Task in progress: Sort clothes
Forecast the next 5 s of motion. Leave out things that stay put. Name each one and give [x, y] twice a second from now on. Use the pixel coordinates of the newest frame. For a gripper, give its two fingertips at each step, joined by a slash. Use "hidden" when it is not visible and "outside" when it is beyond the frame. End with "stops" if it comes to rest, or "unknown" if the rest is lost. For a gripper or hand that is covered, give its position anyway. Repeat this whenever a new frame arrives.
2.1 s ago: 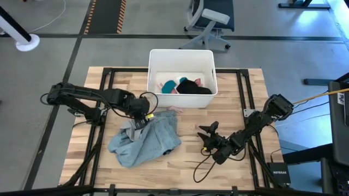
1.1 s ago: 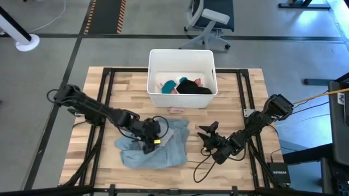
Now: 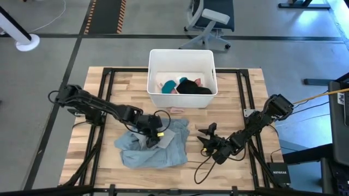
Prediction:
light blue jeans: [153, 144] [154, 144] [153, 145] [153, 145] [153, 145] [153, 145] [153, 145] [153, 145] [151, 147] [144, 156] [145, 157]
small gray garment: [156, 138] [154, 139] [161, 132] [172, 109] [175, 70] [171, 73] [169, 82] stops
blue plaid garment: hidden hidden hidden hidden [154, 143] [154, 143] [154, 143] [154, 143] hidden [149, 154] [149, 154]
robot's left gripper: [158, 134]/[160, 140] [159, 138]/[159, 140] [165, 128]/[165, 128] [174, 105]/[174, 105] [172, 65]/[172, 66] [166, 58]/[168, 60] [156, 74]/[159, 80] [173, 105]/[173, 112] [161, 133]/[161, 137] [152, 144]/[152, 148] [166, 127]/[166, 131]

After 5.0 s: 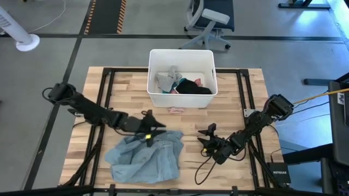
small gray garment: [168, 79] [168, 79] [168, 79] [168, 79] [168, 79] [169, 83] [170, 89] [170, 89] [170, 89] [170, 89] [171, 85]
small light pink garment: [176, 110] [176, 110] [176, 110] [176, 110] [176, 111] [179, 111] [181, 106] [175, 96] [170, 98] [168, 102] [167, 96]
white plastic bin: [182, 78] [182, 78] [182, 78] [182, 78] [182, 78] [183, 81] [186, 87] [186, 87] [186, 87] [186, 87] [186, 84]
robot's left gripper: [166, 127]/[166, 131] [169, 119]/[170, 122] [171, 113]/[173, 116] [171, 112]/[173, 115] [174, 115]/[174, 115] [179, 118]/[179, 118] [178, 95]/[178, 95] [169, 76]/[169, 76] [165, 80]/[167, 83] [173, 111]/[174, 119] [170, 109]/[171, 114]

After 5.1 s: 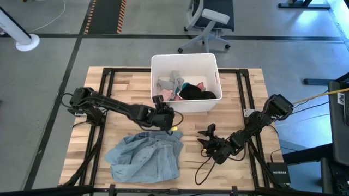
robot's left gripper: [170, 105]/[171, 110] [170, 103]/[171, 107] [156, 122]/[157, 127] [136, 130]/[137, 135] [132, 144]/[133, 149] [140, 145]/[141, 150] stops
robot's right gripper: [198, 139]/[198, 132] [198, 139]/[198, 132] [198, 138]/[198, 132] [196, 138]/[197, 131] [180, 153]/[176, 149] [169, 155]/[165, 155] [176, 143]/[172, 140] [177, 151]/[172, 149] [170, 152]/[166, 149] [165, 155]/[161, 153] [155, 156]/[151, 155]

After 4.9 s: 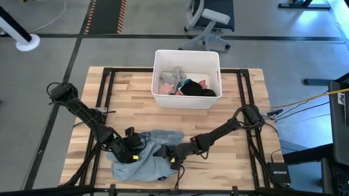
light blue jeans: [146, 156] [144, 156] [149, 146] [155, 136] [165, 111] [174, 91] [172, 99] [173, 103] stops
robot's left gripper: [143, 145]/[143, 149] [143, 144]/[144, 149] [145, 141]/[145, 146] [142, 120]/[144, 125] [140, 101]/[143, 106] [143, 90]/[146, 94] [149, 93]/[152, 98] stops
robot's right gripper: [157, 156]/[153, 155] [151, 155]/[148, 154] [152, 146]/[152, 146] [161, 122]/[161, 122] [185, 74]/[185, 73] [206, 32]/[206, 31] [196, 50]/[196, 47] [203, 57]/[204, 48] [191, 97]/[187, 88] [185, 123]/[180, 121] [178, 130]/[174, 129]

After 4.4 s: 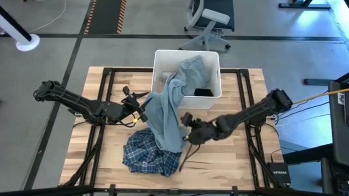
light blue jeans: [173, 104] [173, 104] [172, 103] [172, 103] [171, 102] [173, 100] [174, 97] [176, 96] [178, 93] [178, 97] [178, 100]
robot's right gripper: [187, 121]/[181, 118] [179, 128]/[175, 126] [170, 132]/[167, 132] [165, 132]/[162, 133] [156, 133]/[152, 134] [154, 122]/[153, 122] [170, 85]/[170, 85] [199, 42]/[199, 42] [203, 48]/[204, 46] [206, 66]/[207, 59] [208, 74]/[209, 66]

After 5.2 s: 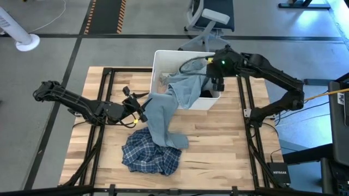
light blue jeans: [178, 100] [178, 100] [178, 100] [178, 99] [177, 98] [178, 95] [181, 87] [185, 82] stops
robot's right gripper: [208, 77]/[208, 68] [192, 113]/[189, 104] [181, 144]/[179, 136] [176, 150]/[174, 142] [174, 142]/[173, 135] [174, 129]/[174, 128] [185, 80]/[185, 80] [215, 22]/[215, 22] [193, 59]/[194, 59] [191, 65]/[191, 64] [194, 72]/[194, 63]

